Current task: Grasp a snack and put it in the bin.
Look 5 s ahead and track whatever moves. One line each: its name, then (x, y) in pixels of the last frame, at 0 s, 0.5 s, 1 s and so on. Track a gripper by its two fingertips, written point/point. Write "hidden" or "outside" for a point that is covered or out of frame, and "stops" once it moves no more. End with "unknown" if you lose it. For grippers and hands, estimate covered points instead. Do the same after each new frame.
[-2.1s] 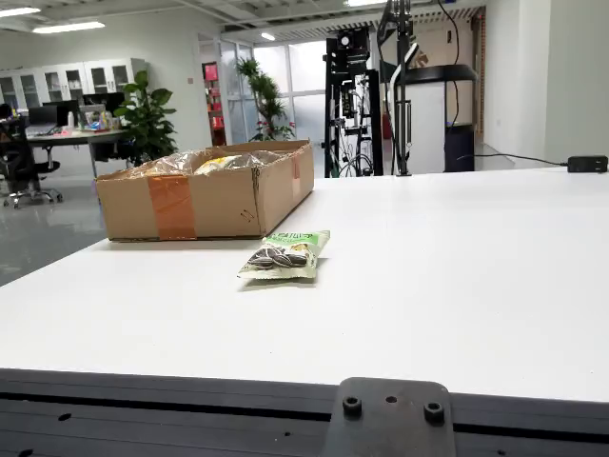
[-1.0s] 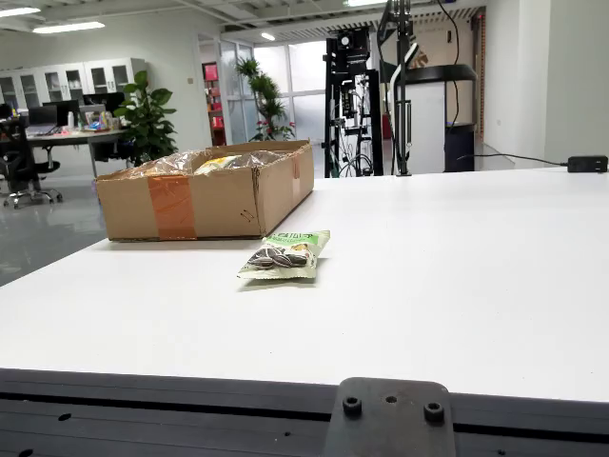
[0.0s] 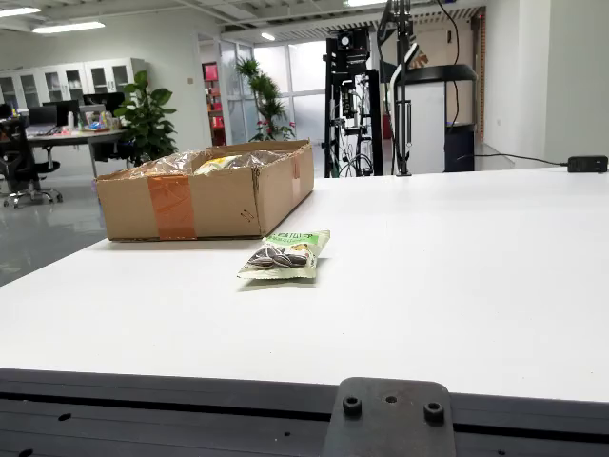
robot gripper with red fingers: outside (323, 70)/(307, 63) (311, 130)/(286, 121) (300, 161)/(276, 148) (244, 177)/(229, 163) (244, 175)/(254, 161) (236, 173)/(292, 156) (220, 165)/(298, 150) (230, 212)/(305, 200) (239, 231)/(311, 220) (248, 250)/(317, 241)

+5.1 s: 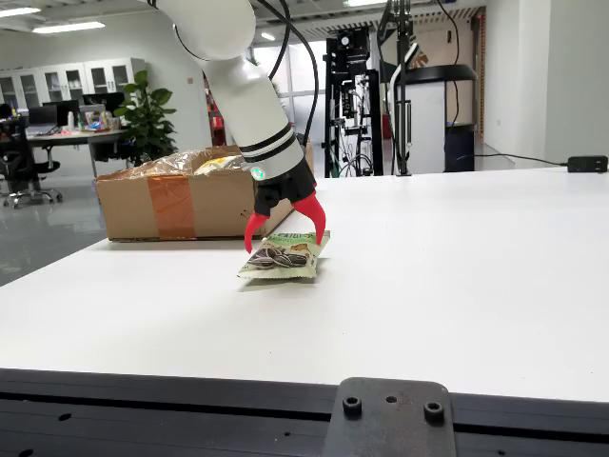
green sunflower seed snack packet: (285, 255) (290, 257) (296, 251) (304, 229) (314, 160) (311, 89) (272, 88) (236, 123) (234, 172) stops
robot gripper with red fingers: (249, 253)/(318, 245) (257, 263)/(321, 256) (270, 259)/(322, 248) (284, 237)/(323, 221) (301, 174)/(329, 151) (307, 108)/(319, 82) (272, 105)/(279, 81) (230, 112)/(242, 87) (229, 108)/(245, 88) (239, 69)/(247, 62) (220, 14)/(226, 12)

